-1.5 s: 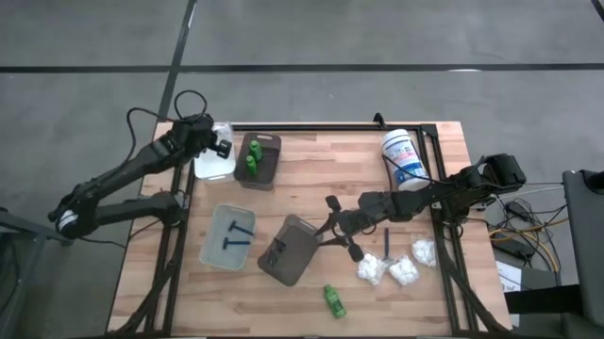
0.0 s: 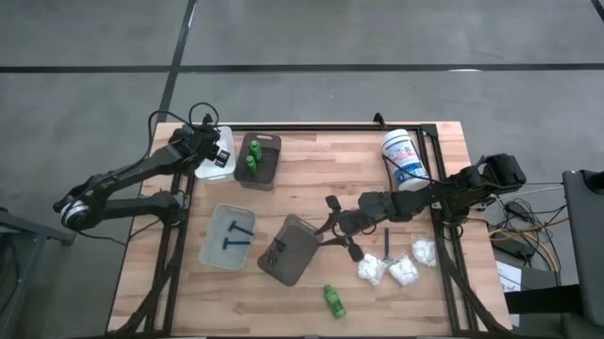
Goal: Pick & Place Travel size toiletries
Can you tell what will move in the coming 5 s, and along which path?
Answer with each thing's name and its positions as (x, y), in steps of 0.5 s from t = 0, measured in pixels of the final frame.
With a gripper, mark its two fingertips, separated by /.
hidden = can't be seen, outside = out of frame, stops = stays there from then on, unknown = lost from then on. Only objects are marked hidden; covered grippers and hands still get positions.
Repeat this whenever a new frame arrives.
robot's left gripper: (203, 139)/(211, 143) (209, 133)/(217, 137) (218, 128)/(226, 132) (239, 131)/(246, 137) (260, 155)/(265, 163) (280, 192)/(281, 202) (287, 220)/(287, 231) (289, 239)/(287, 251) stops
robot's right gripper: (318, 245)/(314, 236) (317, 243)/(315, 238) (316, 242)/(315, 239) (317, 243)/(315, 238) (317, 243)/(315, 238) (320, 248)/(317, 241) (334, 257)/(330, 247) (356, 268)/(353, 261) (370, 269)/(369, 264) (370, 265)/(368, 255) (369, 257)/(369, 253)

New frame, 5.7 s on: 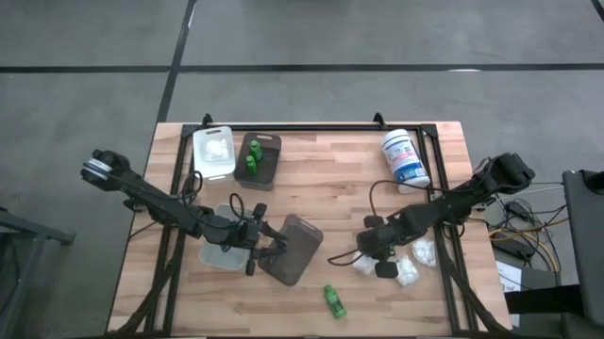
bag of cotton balls: (366, 262) (352, 244) (337, 227) (333, 219) (333, 218) (333, 218) (333, 218) (328, 216) (313, 208) (299, 200) (282, 190)
robot's left gripper: (289, 240)/(287, 251) (289, 235)/(288, 247) (290, 222)/(291, 239) (301, 211)/(304, 232) (324, 213)/(328, 234) (324, 211)/(328, 226) (324, 216)/(325, 219) (322, 215)/(322, 215) (315, 209)/(315, 210) (297, 200)/(297, 200) (270, 187)/(270, 187)
robot's right gripper: (367, 256)/(367, 256) (353, 232)/(353, 232) (341, 225)/(341, 225) (338, 216)/(338, 216) (338, 216)/(338, 216) (338, 216)/(338, 216) (338, 217)/(338, 217) (337, 221)/(338, 213) (337, 224)/(338, 210) (338, 227)/(338, 211) (338, 244)/(331, 224)

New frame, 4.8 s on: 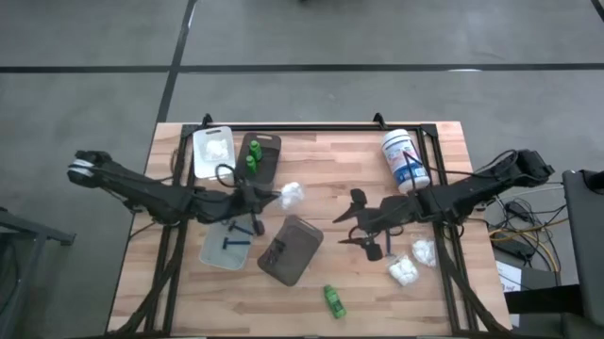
bag of cotton balls: (291, 196) (275, 185) (263, 172) (248, 152) (231, 142) (219, 145) (217, 150) stops
robot's left gripper: (282, 193)/(282, 193) (262, 185)/(262, 185) (255, 172)/(255, 172) (240, 148)/(240, 148) (226, 137)/(226, 137) (212, 141)/(213, 141) (213, 149)/(213, 149) (212, 153)/(212, 153) (209, 153)/(213, 155) (206, 152)/(217, 156) (220, 147)/(230, 152)
robot's right gripper: (338, 241)/(334, 223) (341, 235)/(334, 214) (353, 233)/(346, 209) (347, 217)/(343, 194) (346, 209)/(343, 190) (350, 219)/(344, 203) (349, 218)/(345, 204) (350, 219)/(344, 203) stops

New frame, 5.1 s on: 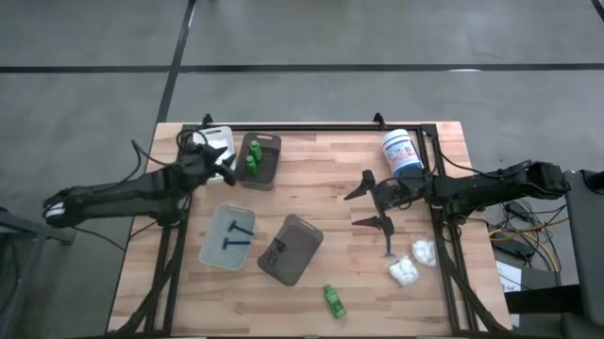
bag of cotton balls: (403, 270) (403, 270) (403, 270) (403, 270) (403, 270) (403, 270) (405, 270) hidden (396, 262) (382, 237) (370, 211)
robot's left gripper: (226, 147)/(235, 153) (240, 152)/(247, 160) (258, 170)/(263, 180) (268, 182)/(272, 193) (273, 192)/(276, 204) (274, 195)/(276, 207) stops
robot's right gripper: (351, 223)/(344, 200) (351, 222)/(344, 201) (353, 230)/(348, 210) (372, 245)/(370, 227) (388, 266)/(391, 249) (398, 279)/(403, 260) (403, 278)/(407, 260) (404, 273)/(405, 265) (400, 266)/(400, 266) (382, 238)/(382, 238) (373, 211)/(373, 210)

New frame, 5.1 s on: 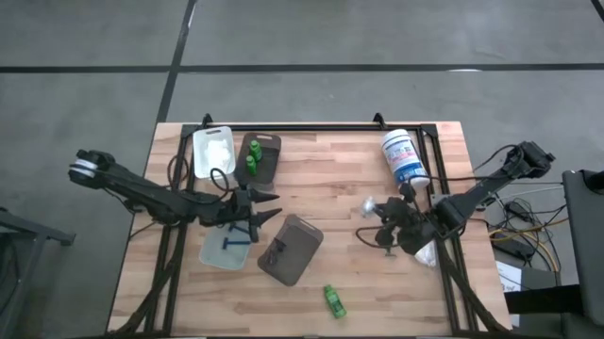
bag of cotton balls: (368, 206) (361, 198) (356, 198) (351, 202) (338, 212) (331, 217) (329, 218) (329, 218) (329, 218) (325, 214) (307, 200)
robot's left gripper: (279, 197)/(282, 209) (287, 202)/(290, 214) (295, 204)/(298, 216) (318, 211)/(320, 223) (322, 210)/(325, 223) (323, 213)/(325, 225) (323, 218)/(323, 221) (323, 219)/(323, 221) (323, 219)/(323, 221) (317, 214)/(317, 216) (305, 204)/(305, 206)
robot's right gripper: (371, 208)/(371, 207) (364, 198)/(365, 197) (359, 198)/(359, 197) (353, 202)/(354, 201) (340, 211)/(340, 210) (331, 217)/(331, 217) (331, 217)/(331, 215) (329, 220)/(332, 212) (330, 225)/(335, 208) (334, 228)/(338, 208) (337, 225)/(341, 209)

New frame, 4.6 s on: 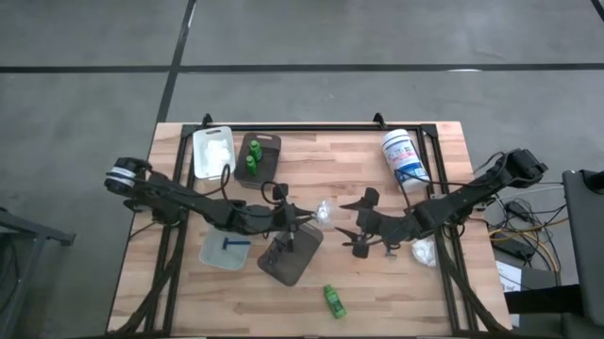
bag of cotton balls: (324, 213) (303, 197) (281, 177) (260, 154) (242, 138) (227, 135) (222, 138) (220, 142) (218, 145) stops
robot's left gripper: (316, 213)/(316, 215) (300, 200)/(300, 202) (272, 178)/(273, 180) (253, 157)/(254, 158) (239, 143)/(240, 143) (224, 137)/(226, 138) (220, 142)/(221, 143) (218, 151)/(219, 152) (214, 150)/(219, 153) (210, 147)/(219, 151) (214, 142)/(223, 146)
robot's right gripper: (335, 227)/(340, 208) (338, 225)/(341, 209) (342, 221)/(345, 207) (349, 215)/(352, 204) (354, 212)/(356, 203) stops

